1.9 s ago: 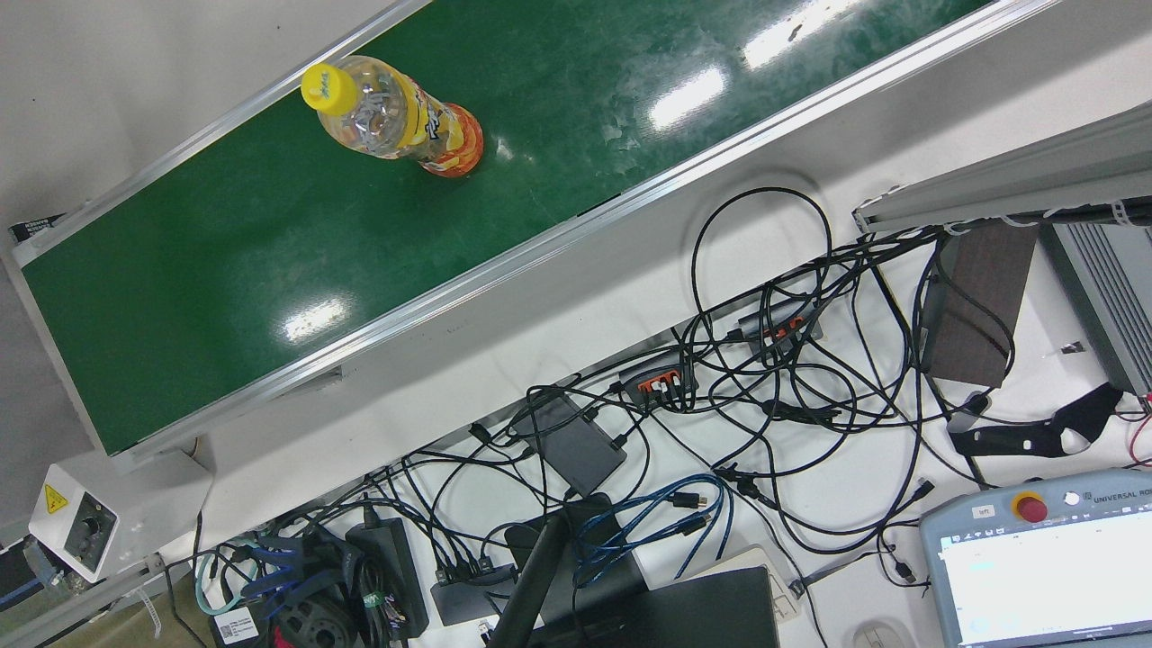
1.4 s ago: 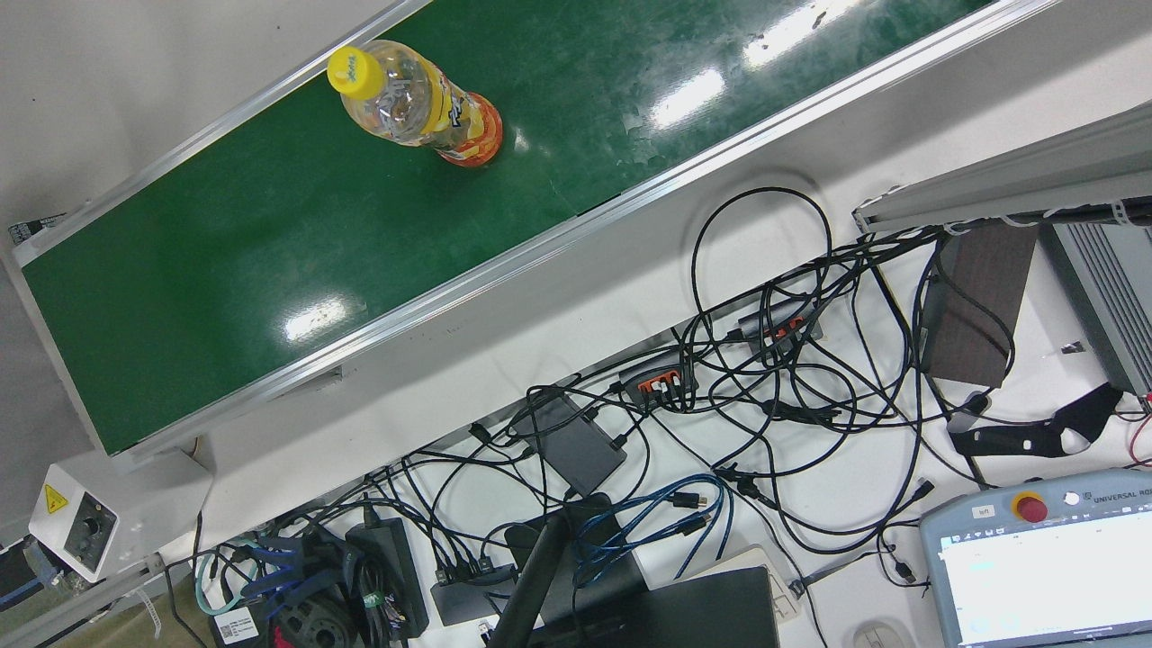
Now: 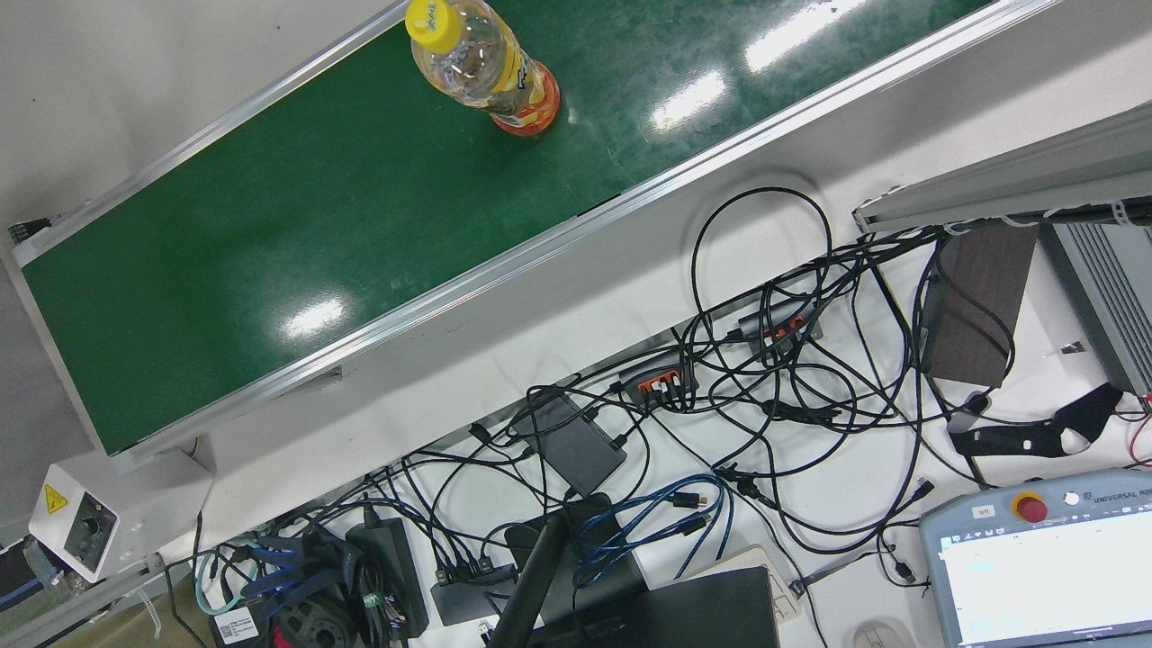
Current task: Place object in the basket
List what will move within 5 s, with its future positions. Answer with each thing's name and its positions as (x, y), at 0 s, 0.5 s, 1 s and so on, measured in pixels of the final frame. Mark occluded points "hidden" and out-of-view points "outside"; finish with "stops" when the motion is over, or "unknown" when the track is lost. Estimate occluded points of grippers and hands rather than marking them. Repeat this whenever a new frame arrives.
plastic bottle with yellow cap: (488, 67) (511, 54) (534, 42) (556, 29) (579, 17) (603, 10) (628, 4) (653, 0) (679, 0) (705, 0) (730, 0)

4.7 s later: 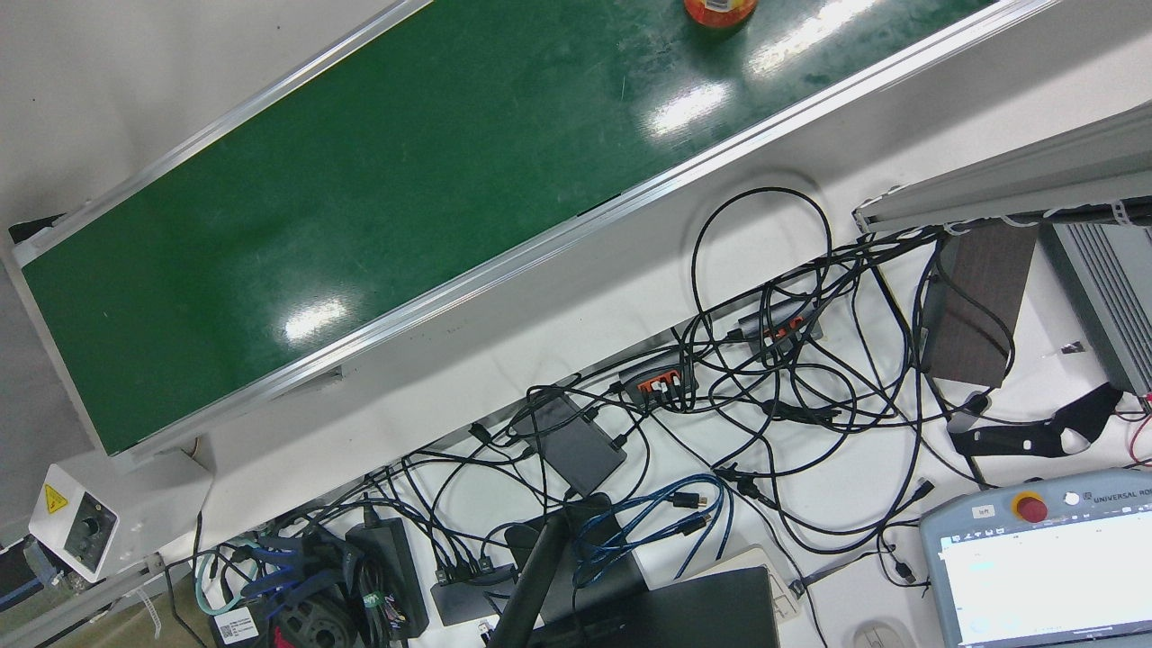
plastic bottle with yellow cap: (715, 0) (738, 0) hidden hidden hidden hidden hidden hidden hidden hidden hidden

